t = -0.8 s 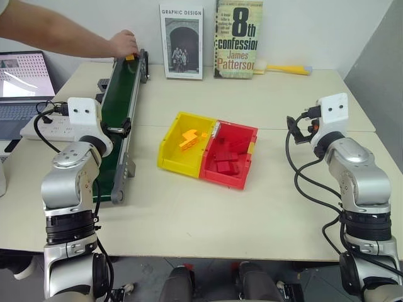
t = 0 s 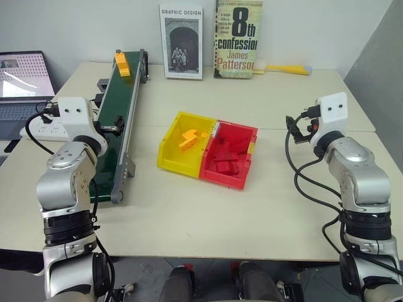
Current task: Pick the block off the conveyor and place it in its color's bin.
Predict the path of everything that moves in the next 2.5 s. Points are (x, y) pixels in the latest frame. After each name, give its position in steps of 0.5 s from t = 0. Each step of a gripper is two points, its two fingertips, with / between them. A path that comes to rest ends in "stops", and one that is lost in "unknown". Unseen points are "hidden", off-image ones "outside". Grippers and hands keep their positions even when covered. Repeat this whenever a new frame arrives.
yellow toy block: (122, 64) (119, 77) (115, 91) (110, 108) (105, 124) (111, 120)
left gripper: (88, 117)/(120, 116) (89, 114)/(122, 113) (89, 115)/(121, 114) (93, 115)/(124, 115) (96, 118)/(117, 117) (103, 112)/(120, 110)
right gripper: (286, 116)/(318, 113) (238, 121)/(255, 99) (228, 136)/(239, 109) (230, 137)/(242, 108) (231, 138)/(243, 110) (237, 136)/(250, 107)

